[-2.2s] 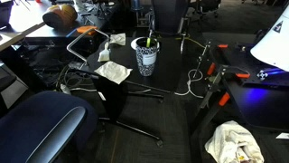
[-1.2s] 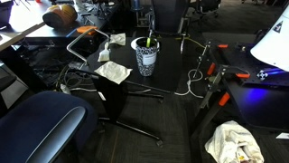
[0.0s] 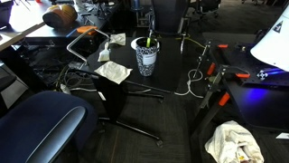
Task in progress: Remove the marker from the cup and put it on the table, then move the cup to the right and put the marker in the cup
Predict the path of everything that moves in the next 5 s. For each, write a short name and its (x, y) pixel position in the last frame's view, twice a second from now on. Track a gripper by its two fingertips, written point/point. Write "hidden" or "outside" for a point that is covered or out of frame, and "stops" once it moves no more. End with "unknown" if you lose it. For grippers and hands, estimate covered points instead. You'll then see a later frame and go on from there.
gripper: outside outside outside/(182, 2) (142, 14)/(168, 20) (143, 16)/(168, 21) (142, 17)/(165, 23) (144, 26)/(159, 30) (145, 37)/(158, 39) (145, 37)/(153, 38) (142, 38)/(150, 40) (141, 42)/(148, 43)

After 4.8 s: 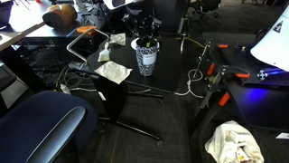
yellow highlighter marker: (147, 55) hidden hidden hidden hidden hidden (146, 47) (150, 33) (151, 14) (149, 2) (145, 5)
gripper: (141, 40)/(148, 42) (140, 44)/(148, 45) (140, 47)/(147, 48) (140, 48)/(148, 49) (141, 48)/(148, 49) (143, 48)/(146, 48) (144, 41)/(147, 41) (150, 21)/(153, 22) outside outside outside

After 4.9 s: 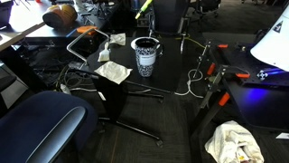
yellow highlighter marker: (146, 5) (134, 7) (126, 11) (123, 17) (120, 24) (118, 33) (120, 38) (121, 44) (127, 48) (129, 50) (129, 50)
gripper: outside outside (132, 2)/(132, 4) (129, 3)/(129, 5) (123, 17)/(123, 20) (121, 29)/(121, 31) (125, 33)/(124, 35) (124, 40)/(124, 42) (125, 35)/(123, 42) (126, 14)/(122, 29) outside/(134, 15)

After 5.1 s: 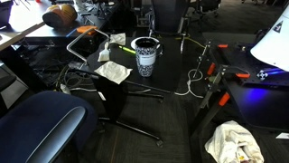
black and white speckled cup: (146, 58) (146, 58) (146, 58) (146, 58) (146, 58) (146, 58) (146, 58) (147, 55) (148, 52) (154, 45) (158, 42)
gripper: outside/(137, 14) (142, 7)/(144, 20) (144, 11)/(145, 24) (144, 22)/(146, 36) (142, 30)/(145, 43) (141, 37)/(144, 50) (141, 44)/(142, 49) (141, 46)/(142, 48) (147, 42)/(147, 43) (156, 34)/(155, 35) (163, 30)/(162, 31)

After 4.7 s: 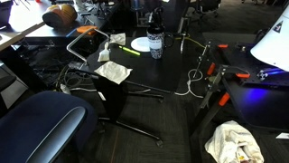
black and white speckled cup: (157, 42) (159, 41) (161, 40) stops
gripper: (160, 32)/(159, 33) (165, 30)/(164, 31) (166, 29)/(165, 31) (168, 26)/(162, 31) (170, 20)/(159, 27) (172, 9)/(162, 18) outside/(149, 8) (137, 5)/(128, 14) (131, 19)/(123, 29) (130, 21)/(122, 30) (130, 25)/(122, 33)

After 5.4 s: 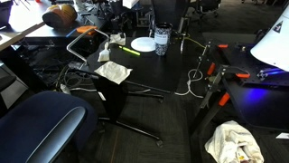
yellow highlighter marker: (129, 50) (129, 50) (129, 50) (129, 50) (129, 50) (130, 49) (129, 46) (130, 32) (138, 17) (143, 11) (145, 10)
gripper: (130, 29)/(123, 38) (128, 35)/(122, 43) (127, 39)/(121, 47) (126, 43)/(120, 50) (126, 45)/(122, 51) (125, 47)/(124, 48) (124, 45)/(122, 47) (123, 30)/(122, 31) (131, 13)/(129, 14) (135, 5)/(133, 6) (136, 6)/(134, 6)

